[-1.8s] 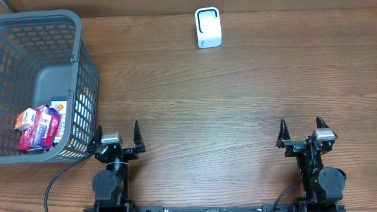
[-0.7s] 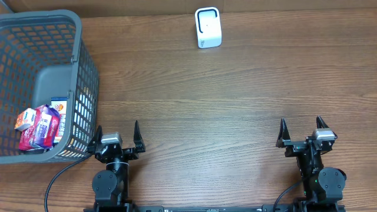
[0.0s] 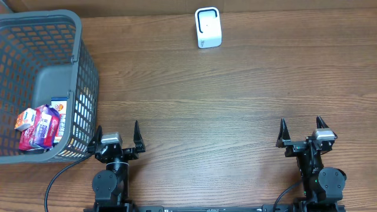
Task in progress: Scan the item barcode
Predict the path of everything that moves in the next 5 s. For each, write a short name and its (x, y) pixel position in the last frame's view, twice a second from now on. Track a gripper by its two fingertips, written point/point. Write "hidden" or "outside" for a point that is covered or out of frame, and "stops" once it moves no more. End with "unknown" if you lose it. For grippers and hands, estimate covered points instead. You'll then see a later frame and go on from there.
robot's left gripper: (102, 127)/(133, 123) (102, 127)/(133, 123) (102, 127)/(133, 123) (102, 127)/(133, 123) (100, 124)/(133, 121) (116, 114)/(151, 123) (126, 86)/(161, 110) (119, 68)/(154, 80) (38, 47)/(83, 40) outside/(27, 41) outside/(14, 58)

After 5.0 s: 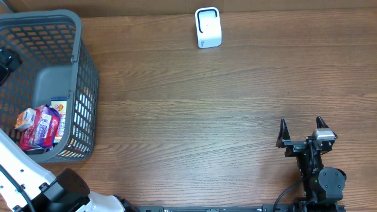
pink and purple Carefree pack: (39, 128) (39, 128) (39, 128) (39, 128) (41, 129) (43, 129) (45, 125) (45, 124) (46, 129) (39, 100) (42, 63)
robot's left gripper: outside/(14, 58) (4, 114)/(27, 85) (33, 127)/(53, 107) (39, 130)/(55, 114) (43, 133)/(59, 118) (53, 129)/(53, 129) (44, 107)/(44, 107) (38, 130)/(61, 108) (47, 134)/(66, 119) (57, 127)/(57, 126) (33, 64)/(33, 63)

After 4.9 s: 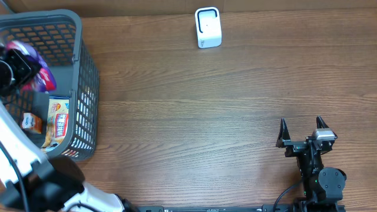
pink and purple Carefree pack: (32, 67) (106, 38) (195, 79) (220, 100) (212, 107) (204, 113) stops
robot's left gripper: (36, 70)/(37, 69) (102, 44)/(102, 44) (215, 90)/(216, 90) (217, 110)/(218, 111) (199, 111)/(210, 114) (185, 69)/(217, 71) (52, 54)/(92, 37) outside/(33, 81) (40, 118)/(67, 100) (53, 126)/(77, 112) (59, 133)/(76, 124)

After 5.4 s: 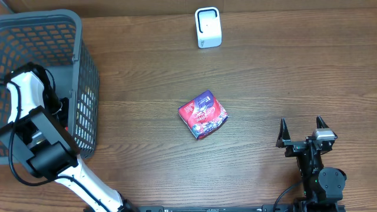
pink and purple Carefree pack: (203, 114) (203, 114) (203, 114) (203, 114) (203, 114) (203, 114) (203, 114) (203, 114) (203, 114) (205, 114) (211, 115)
yellow snack bag: (60, 124) (58, 126) (55, 128) (55, 128) (55, 128) (55, 128) (57, 120) (25, 54) (118, 79) (164, 101) (177, 108)
small orange and white packet: hidden hidden (34, 125) (34, 125) hidden hidden hidden (45, 117) stops
robot's left gripper: (68, 129)/(68, 129) (37, 89)/(37, 89) (10, 104)/(41, 84) (37, 131)/(66, 114) (44, 134)/(70, 117) (51, 135)/(70, 121) (63, 118)/(63, 118) (26, 52)/(26, 52) (146, 63)/(146, 63) (163, 97)/(163, 97) (186, 104)/(189, 103)

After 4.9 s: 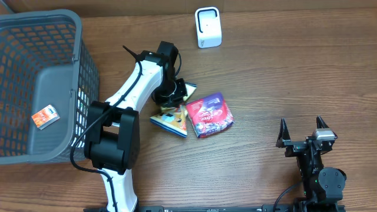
pink and purple Carefree pack: (210, 115) (218, 115) stops
yellow snack bag: (175, 108) (186, 105) stops
white tube with gold cap: hidden hidden hidden hidden hidden hidden hidden hidden (47, 79) (64, 56) (161, 42)
robot's left gripper: (179, 105)/(181, 104) (190, 83)/(207, 75) (124, 32)/(159, 23) outside/(10, 47) (8, 105)/(36, 81) (40, 122)/(65, 103) (66, 120)/(86, 107) (80, 122)/(88, 117) (70, 106)/(70, 106) (45, 58)/(45, 58) (168, 49)/(168, 49)

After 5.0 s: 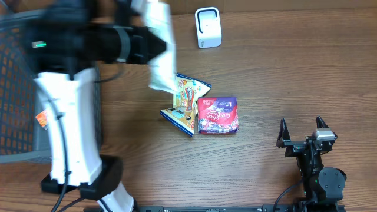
white tube with gold cap: (161, 42) (249, 68) (253, 96) (254, 100) (255, 103) (256, 107) stops
robot's left gripper: (168, 49)/(168, 49) (250, 71)/(251, 71) (254, 93)/(254, 93) (248, 102)/(257, 100) (242, 88)/(255, 85) (194, 39)/(212, 36) (31, 41)/(64, 24) (1, 96)/(30, 76) (32, 113)/(55, 98) (40, 116)/(61, 104) (37, 114)/(59, 104)

